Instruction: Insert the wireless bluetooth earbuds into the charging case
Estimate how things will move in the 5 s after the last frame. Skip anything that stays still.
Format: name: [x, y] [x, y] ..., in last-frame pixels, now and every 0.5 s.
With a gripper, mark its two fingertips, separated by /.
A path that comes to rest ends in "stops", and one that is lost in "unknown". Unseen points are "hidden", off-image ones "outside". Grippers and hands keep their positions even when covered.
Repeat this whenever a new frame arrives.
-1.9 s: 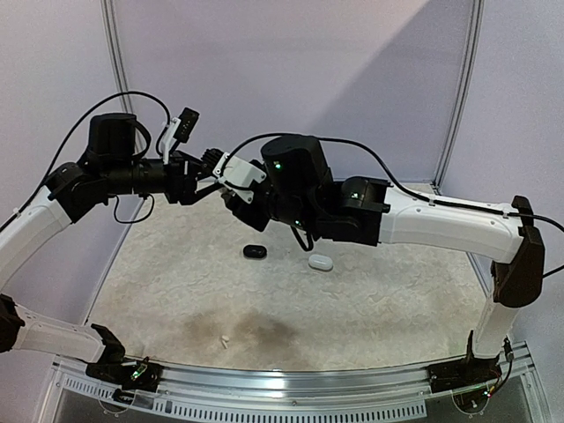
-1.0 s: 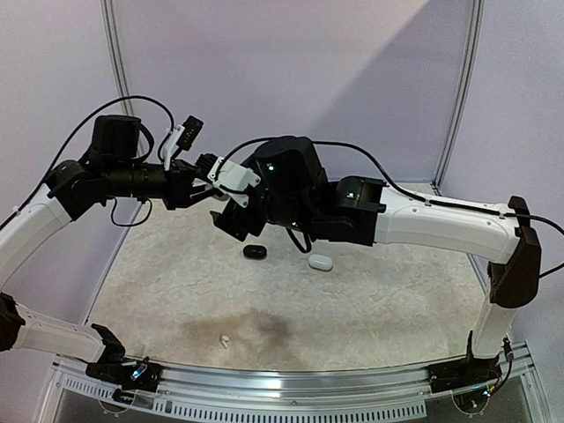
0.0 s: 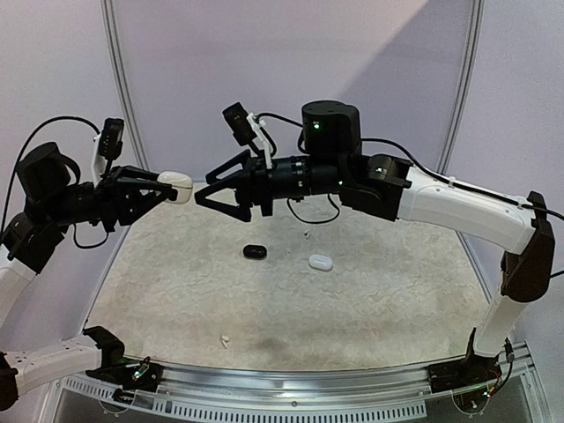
cream earbud charging case: [175, 188] [171, 188] [171, 188] [174, 191] [181, 198] [189, 205] [190, 207] [188, 209] stops
robot's left gripper: [172, 182]/[170, 188] [170, 183]/[167, 189] [170, 183]/[167, 189] [175, 189]/[168, 206] [181, 208]/[177, 229] [189, 214]/[185, 230] [188, 214]/[185, 222] [189, 210]/[185, 223] [190, 215]/[186, 228] [189, 213]/[185, 225] [190, 214]/[187, 223]
robot's right gripper: [197, 199]/[207, 180] [180, 201]/[185, 193] [177, 199]/[183, 190] [181, 205]/[184, 201] [199, 215]/[202, 206] [200, 217]/[203, 207] [201, 217]/[203, 208] [199, 219]/[201, 209] stops

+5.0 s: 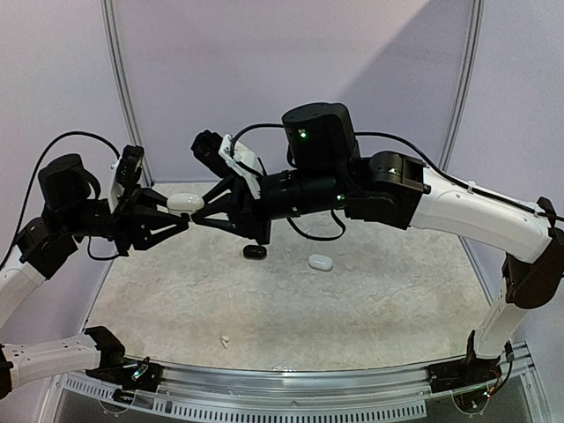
cream earbud charging case: [185, 206] [181, 208] [177, 213] [179, 221] [182, 226] [182, 239] [182, 244] [191, 243] [199, 241] [207, 239] [205, 237]
robot's left gripper: [190, 214]/[187, 223] [186, 214]/[183, 223] [181, 218]/[179, 228] [183, 225]/[182, 236] [185, 227]/[184, 237] [183, 238]/[183, 250] [182, 249]/[181, 261] [198, 254]/[197, 262] [202, 247]/[203, 253] stops
robot's right gripper: [196, 216]/[198, 207] [194, 226]/[202, 202] [196, 241]/[214, 194] [184, 222]/[205, 176] [182, 230]/[203, 184] [186, 242]/[206, 199] [187, 231]/[209, 190] [190, 227]/[211, 192] [259, 160]/[290, 154] [297, 217]/[318, 212] [302, 229]/[313, 226]

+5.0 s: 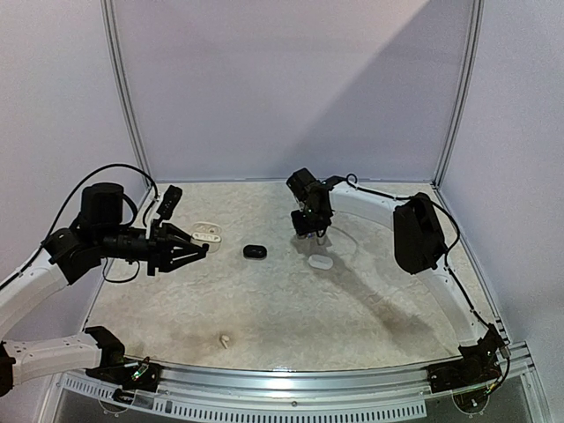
cream earbud charging case: [205, 237] [205, 237] [202, 223] [197, 204] [190, 182] [185, 171] [182, 162] stops
white earbud: [307, 234] hidden hidden hidden hidden hidden [184, 146] [185, 148] [186, 149] [186, 151] [183, 155]
robot's left gripper: [204, 247]/[205, 252] [203, 247]/[204, 252] [203, 246]/[204, 252] [198, 222]/[200, 228] [189, 186]/[191, 193] [185, 175]/[188, 181] stops
robot's right gripper: [302, 229]/[313, 226] [306, 232]/[312, 230] [306, 233]/[310, 231] [278, 172]/[284, 170] [203, 119]/[208, 113] [186, 134]/[190, 127] [181, 150]/[185, 143] [183, 152]/[187, 145] [184, 156]/[190, 145] [185, 156]/[189, 148] [187, 158]/[189, 155]

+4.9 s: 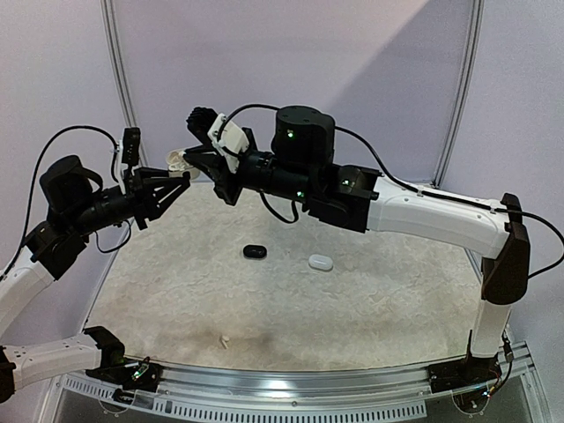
cream earbud charging case: [183, 165] [184, 169] [186, 174] [187, 178] [188, 178] [186, 176] [183, 175] [180, 180] stops
white earbud: [183, 154] [183, 158] [183, 163] [183, 168] [183, 170] [191, 168] [232, 146] hidden [286, 307] stops
robot's left gripper: [185, 175]/[188, 181] [187, 181]/[189, 188] [187, 184]/[190, 190] [188, 188]/[191, 194] [188, 188]/[191, 194] [187, 187]/[190, 192] [183, 186]/[187, 189] [180, 193]/[184, 196] stops
robot's right gripper: [187, 157]/[188, 155] [188, 164]/[192, 156] [184, 168]/[189, 158] [188, 173]/[189, 170] [186, 173]/[186, 171] [189, 174]/[189, 172] [236, 143]/[236, 142] [283, 260]/[284, 260] [288, 302]/[289, 302] [296, 307]/[301, 310] [275, 274]/[294, 273]

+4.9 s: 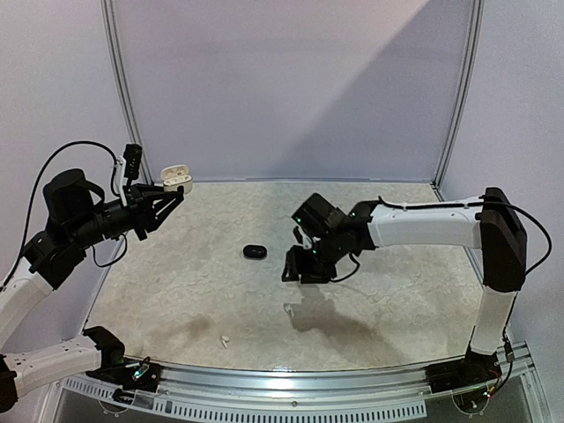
robot's right gripper: [283, 281]/[301, 282] [278, 304]/[296, 293] [282, 311]/[292, 303] [286, 308]/[292, 303] [287, 309]/[293, 304] [288, 307]/[292, 304] [250, 182]/[255, 180] [183, 148]/[188, 144] [176, 158]/[180, 153] [181, 161]/[185, 155] [182, 166]/[186, 161]

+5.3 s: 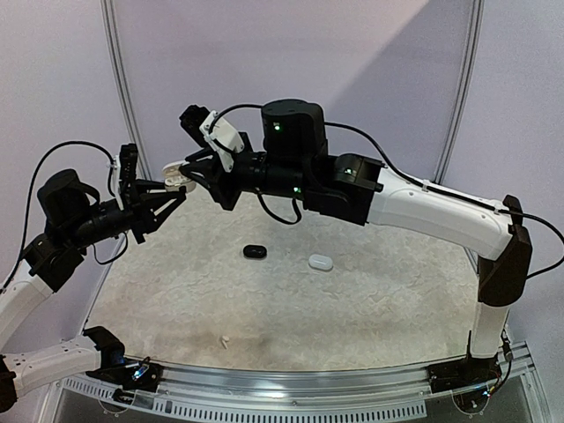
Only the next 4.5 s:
cream earbud charging case: [180, 178] [180, 178] [180, 178] [180, 180] [179, 180] [176, 179] [170, 177] [162, 175] [150, 177] [151, 182]
white earbud: [182, 167] [182, 168] [181, 170] [181, 176] [180, 178] [178, 179] [174, 175] [167, 171] [155, 174] [157, 178]
robot's left gripper: [181, 188]/[184, 194] [181, 188]/[184, 195] [181, 188]/[184, 195] [181, 190]/[184, 196] [180, 190]/[183, 196] [180, 190]/[183, 196] [178, 187]/[182, 192] [163, 186]/[168, 188] [151, 190]/[156, 192] [153, 193]/[158, 195]
robot's right gripper: [184, 169]/[187, 163] [183, 170]/[188, 163] [183, 172]/[188, 163] [181, 175]/[186, 167] [181, 179]/[186, 169] [181, 178]/[188, 167] [175, 181]/[189, 161] [208, 153]/[231, 143] [216, 294]/[238, 282] [212, 329]/[230, 316]

